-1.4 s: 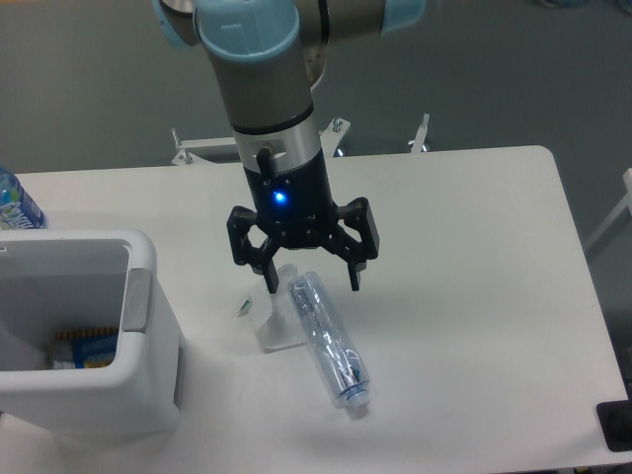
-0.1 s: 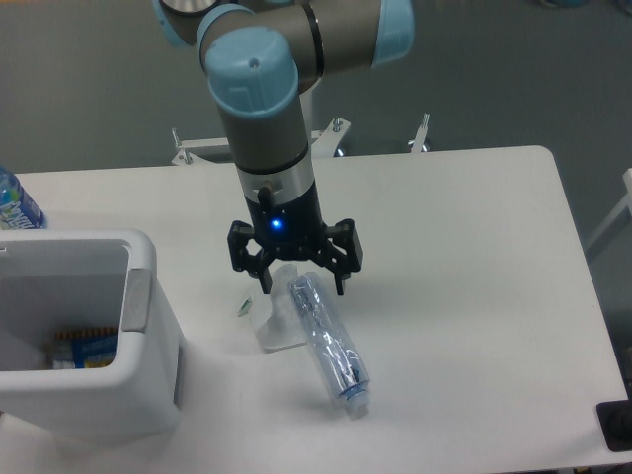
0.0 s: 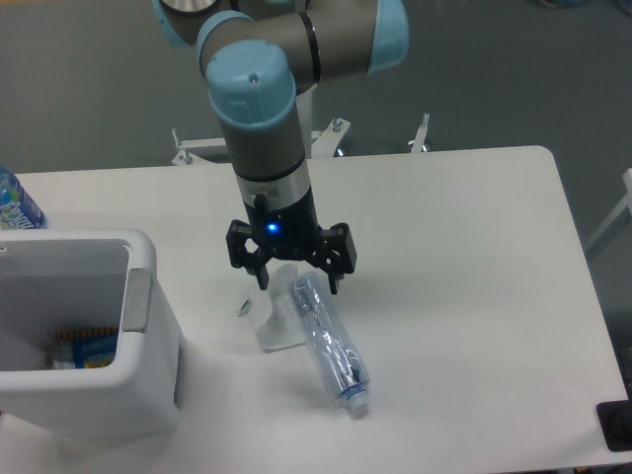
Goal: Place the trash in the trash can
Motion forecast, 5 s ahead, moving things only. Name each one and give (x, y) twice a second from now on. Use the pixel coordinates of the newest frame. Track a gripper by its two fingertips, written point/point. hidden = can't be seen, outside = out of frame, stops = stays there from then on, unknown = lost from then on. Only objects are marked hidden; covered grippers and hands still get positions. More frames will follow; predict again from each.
white plastic wrapper: (276, 313) (276, 313) (276, 313) (276, 313) (276, 313) (278, 313) (279, 314) (272, 314) (264, 316) (261, 318) (241, 316)
gripper: (333, 288)/(268, 285) (317, 281)/(261, 267) (306, 285)/(253, 270) (293, 298)/(243, 282) (292, 315)/(243, 299) (272, 313)/(267, 312) (267, 311)/(267, 311) (258, 304)/(258, 304) (243, 294)/(243, 294) (265, 301)/(265, 301) (245, 278)/(245, 278)

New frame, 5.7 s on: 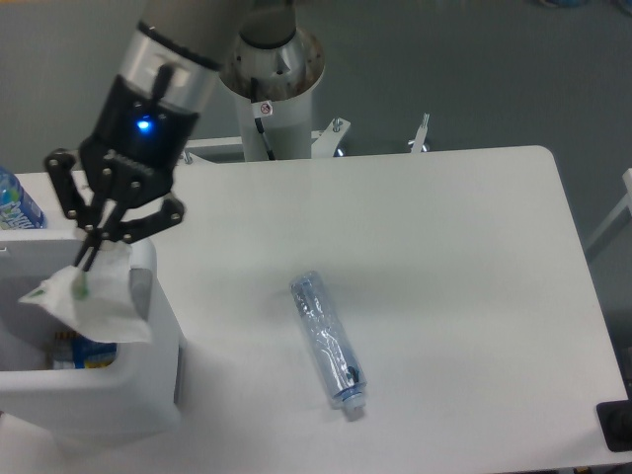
white plastic wrapper: (93, 300) (65, 329) (81, 333) (93, 336) stops
gripper: (79, 263)/(79, 263) (63, 291)/(21, 272) (104, 295)/(19, 258) (261, 326)/(179, 315) (371, 366)/(301, 375) (389, 385)/(330, 397) (398, 390)/(343, 406) (394, 397)/(341, 413) (387, 403)/(338, 418) (376, 407)/(348, 417) (372, 406)/(349, 414)

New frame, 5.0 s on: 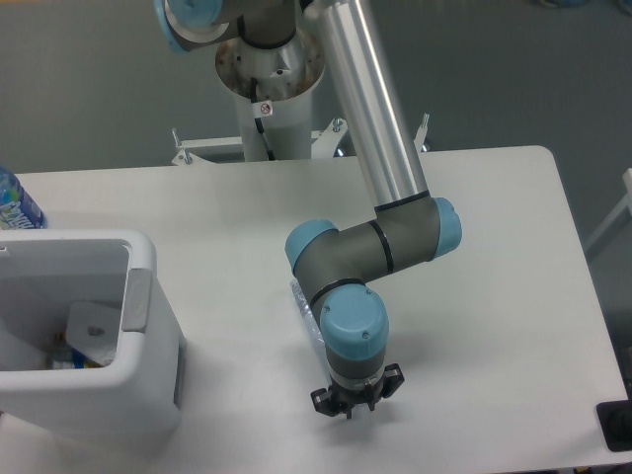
clear plastic bottle: (326, 343) (327, 342) (329, 334) (316, 315) (246, 298) (178, 281) (87, 299) (49, 321) (53, 334) (56, 348) (57, 357)
gripper: (372, 406)/(349, 414) (370, 408)/(352, 414) (377, 406)/(358, 412) (367, 381)/(341, 381) (301, 360)/(271, 357) (201, 344)/(167, 340) (112, 359)/(76, 353) (62, 387)/(27, 380) (46, 413)/(10, 407) (73, 415)/outside (156, 368)/(51, 352)

